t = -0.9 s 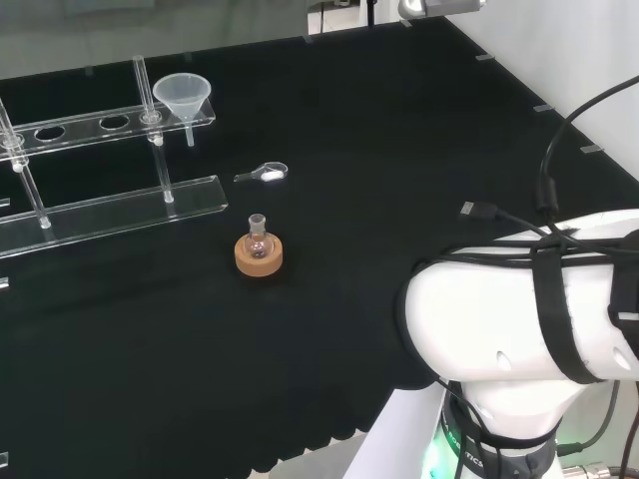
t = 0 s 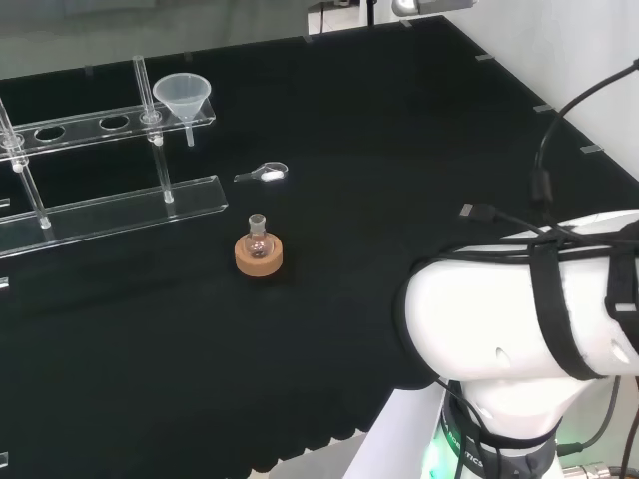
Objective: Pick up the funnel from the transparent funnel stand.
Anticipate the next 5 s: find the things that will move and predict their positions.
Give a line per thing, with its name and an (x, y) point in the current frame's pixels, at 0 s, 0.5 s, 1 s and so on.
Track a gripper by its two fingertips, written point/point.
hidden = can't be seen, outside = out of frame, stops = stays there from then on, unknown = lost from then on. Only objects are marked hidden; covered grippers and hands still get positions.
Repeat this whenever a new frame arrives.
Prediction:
robot gripper: outside outside outside outside (202, 23)/(207, 17) (180, 62)/(184, 53) (167, 96)/(172, 84) (166, 108)/(170, 94) (171, 114)/(174, 98) (178, 119)/(180, 102) (181, 123)/(182, 105)

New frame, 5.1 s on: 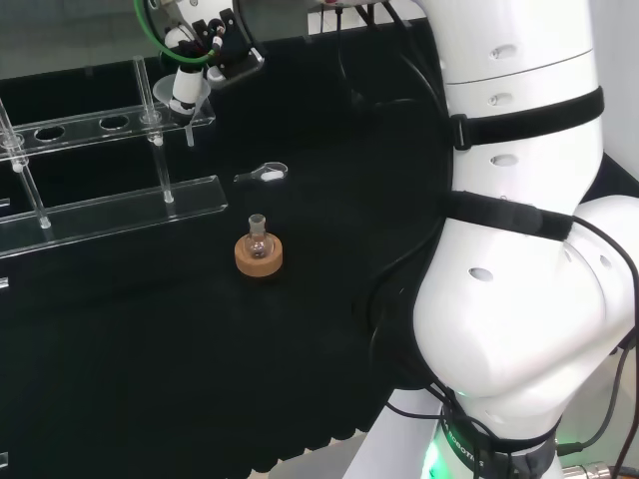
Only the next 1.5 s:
translucent plastic funnel: (183, 103) (183, 103) (183, 99) (175, 75)
robot gripper: (181, 124)/(182, 106) (181, 127)/(182, 114) (183, 123)/(183, 114) (175, 103)/(176, 94)

